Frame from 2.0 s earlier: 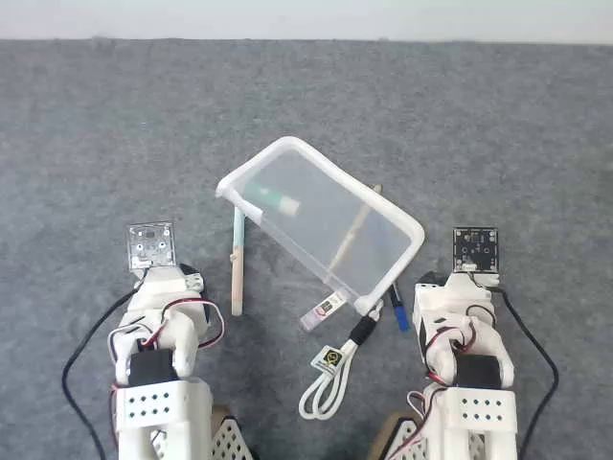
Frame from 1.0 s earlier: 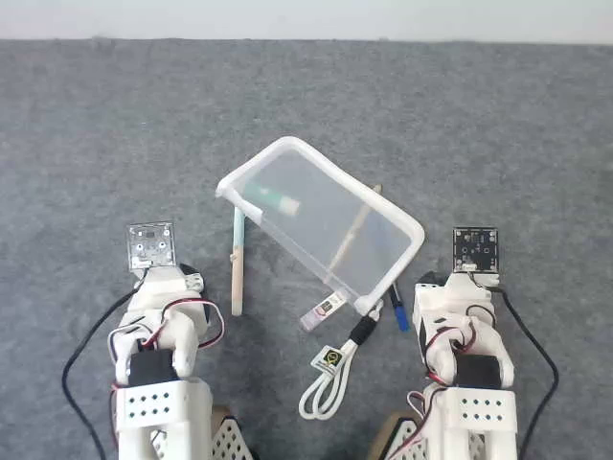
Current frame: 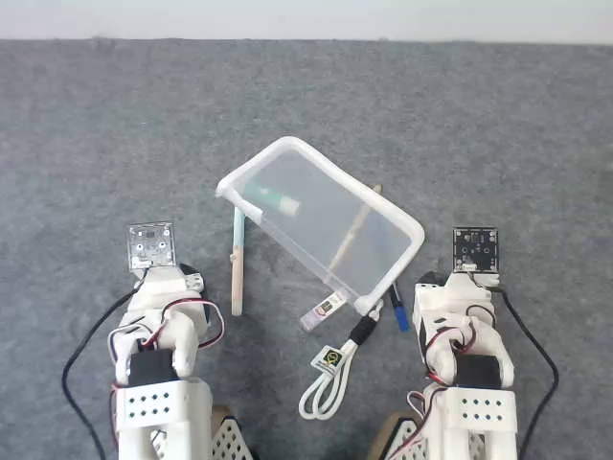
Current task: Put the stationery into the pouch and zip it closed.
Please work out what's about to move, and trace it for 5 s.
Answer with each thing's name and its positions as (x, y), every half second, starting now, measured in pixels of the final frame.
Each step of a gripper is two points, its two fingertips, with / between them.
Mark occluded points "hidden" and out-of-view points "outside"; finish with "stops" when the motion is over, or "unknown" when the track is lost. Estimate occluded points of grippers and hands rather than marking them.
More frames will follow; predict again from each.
translucent mesh zipper pouch: (322, 222) (322, 222) (322, 222) (322, 222) (322, 222) (322, 222) (322, 222) (321, 220) (320, 213) (319, 206) (317, 198)
right gripper: (430, 273)/(442, 275) (408, 287)/(419, 288) (422, 280)/(433, 281) (443, 255)/(453, 258) (400, 273)/(421, 270) (352, 307)/(385, 299) (351, 320)/(381, 314) (348, 326)/(376, 321) (345, 321)/(366, 316) (341, 315)/(357, 311) (327, 291)/(340, 286)

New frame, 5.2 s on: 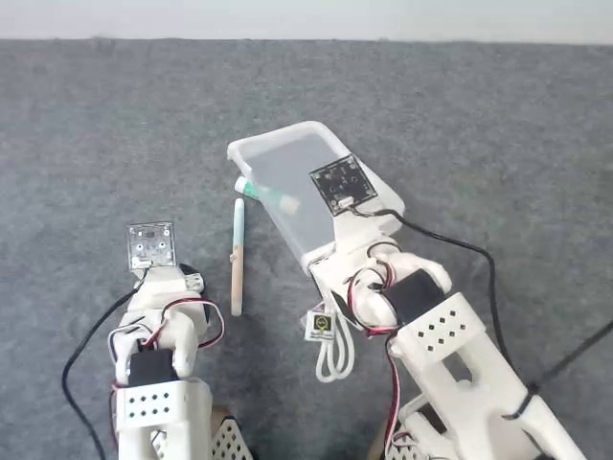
translucent mesh zipper pouch: (315, 195) (311, 189) (304, 186) (300, 181) (297, 183) (296, 184) (296, 184) (296, 183) (295, 182) (293, 181) (284, 185)
left gripper: (172, 268)/(184, 266) (172, 268)/(184, 266) (178, 266)/(189, 264) (186, 265)/(196, 264) (164, 232)/(197, 229) (171, 217)/(225, 219) (205, 225)/(270, 236) (204, 222)/(267, 229) (205, 221)/(264, 227) (209, 220)/(254, 224) (201, 220)/(220, 220)
right gripper: (319, 276)/(331, 270) (313, 257)/(325, 250) (288, 267)/(300, 258) (280, 257)/(291, 246) (277, 244)/(294, 229) (276, 237)/(296, 220) (278, 240)/(297, 223) (278, 240)/(297, 223) (278, 240)/(298, 224) (280, 242)/(298, 228) (290, 241)/(306, 227)

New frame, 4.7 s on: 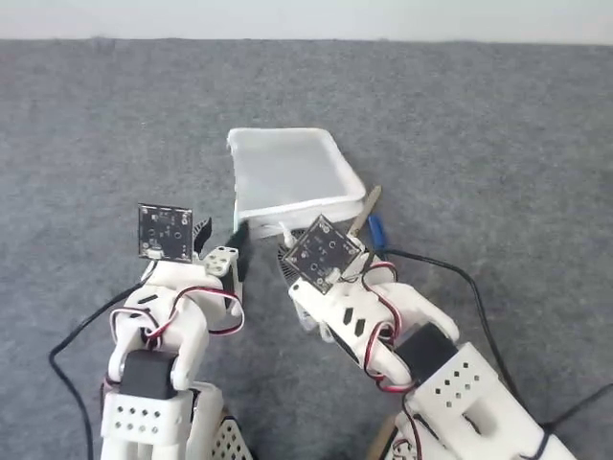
translucent mesh zipper pouch: (292, 180) (279, 188) (274, 185) (271, 183) (271, 183) (281, 189) (288, 196) (287, 204) (267, 211) (231, 207) (220, 199)
left gripper: (210, 218)/(246, 221) (195, 220)/(203, 219) (194, 218)/(202, 219) (193, 218)/(201, 219) (193, 218)/(201, 219) (184, 218)/(225, 222) (196, 219)/(231, 228) (203, 223)/(227, 234) (192, 226)/(203, 235) (160, 222)/(173, 231) (149, 209)/(162, 215)
right gripper: (282, 243)/(299, 230) (296, 239)/(310, 225) (312, 228)/(326, 217) (334, 216)/(349, 205) (351, 208)/(367, 199) (353, 218)/(369, 208) (351, 229)/(368, 219) (351, 235)/(373, 221) (354, 232)/(398, 204) (364, 224)/(415, 192) (364, 218)/(413, 193)

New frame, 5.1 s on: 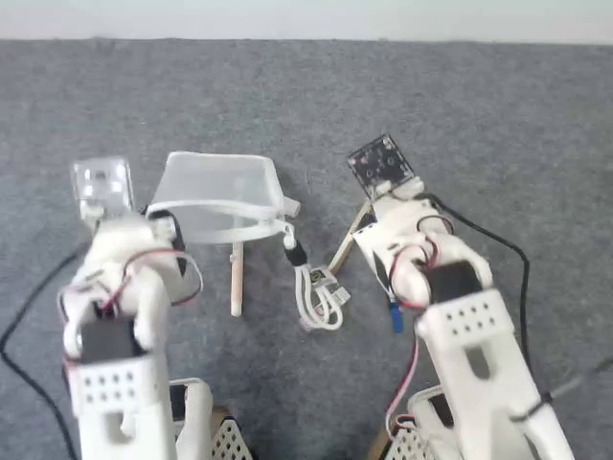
translucent mesh zipper pouch: (219, 197) (220, 178) (211, 169) stops
blue-capped marker: (386, 273) (386, 273) (386, 273) (386, 273) (387, 273) (389, 274) (391, 277) (393, 280) (355, 253) (318, 226) (282, 188)
left gripper: (148, 206)/(161, 211) (151, 186)/(164, 186) (144, 169)/(155, 168) (145, 165)/(157, 164) stops
right gripper: (364, 217)/(412, 194) (372, 221)/(413, 203) (372, 226)/(408, 209) (365, 232)/(401, 214) (364, 232)/(391, 219) (368, 228)/(386, 220) (369, 226)/(387, 219) (370, 225)/(389, 218) (335, 196)/(356, 187) (300, 167)/(324, 157) (268, 137)/(292, 122)

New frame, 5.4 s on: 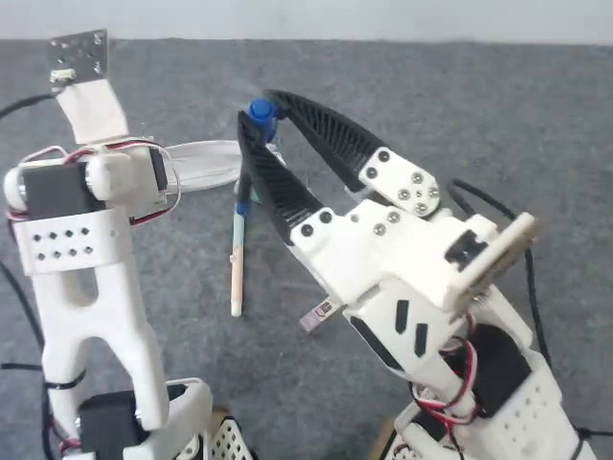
translucent mesh zipper pouch: (213, 165) (213, 166) (213, 166) (213, 167) (213, 168) (199, 168) (185, 174) (183, 175) stops
blue-capped marker: (253, 155) (235, 124) (226, 117) (217, 154) (214, 175) (202, 177) (191, 182) stops
left gripper: (146, 164)/(157, 163) (146, 164)/(157, 163) (146, 164)/(157, 163) (146, 164)/(157, 163) (146, 164)/(157, 163) (132, 166)/(143, 164) (119, 174)/(131, 171) (117, 175)/(128, 172) stops
right gripper: (242, 113)/(267, 93) (223, 82)/(247, 65) (210, 74)/(231, 61) (211, 82)/(242, 60) (229, 86)/(267, 59) (271, 76)/(310, 53) (298, 101)/(337, 85) (338, 153)/(375, 148) (343, 179)/(377, 177) (356, 191)/(386, 192) (358, 198)/(383, 200)

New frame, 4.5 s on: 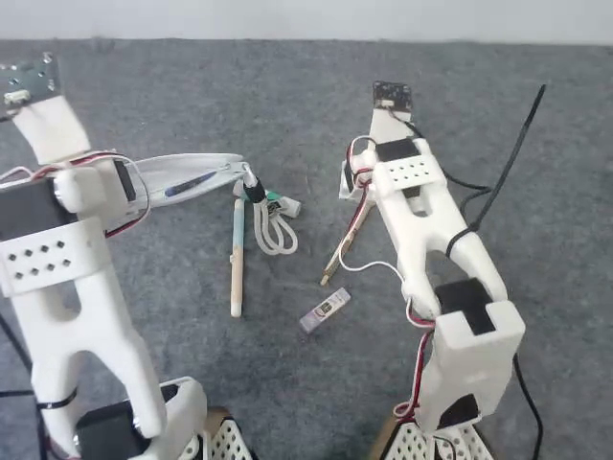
beige pen: (349, 236) (350, 236) (358, 234) (360, 226) (375, 224) (374, 235) (374, 243) (369, 247) (344, 225) (313, 196) (283, 168)
right gripper: (356, 191)/(386, 192) (358, 198)/(383, 200) (358, 200)/(374, 202) (357, 190)/(374, 193) (359, 190)/(377, 186) (356, 191)/(375, 186) (355, 193)/(375, 187) (351, 204)/(372, 197) (332, 190)/(355, 183) (308, 168)/(334, 162) (284, 147)/(313, 141)

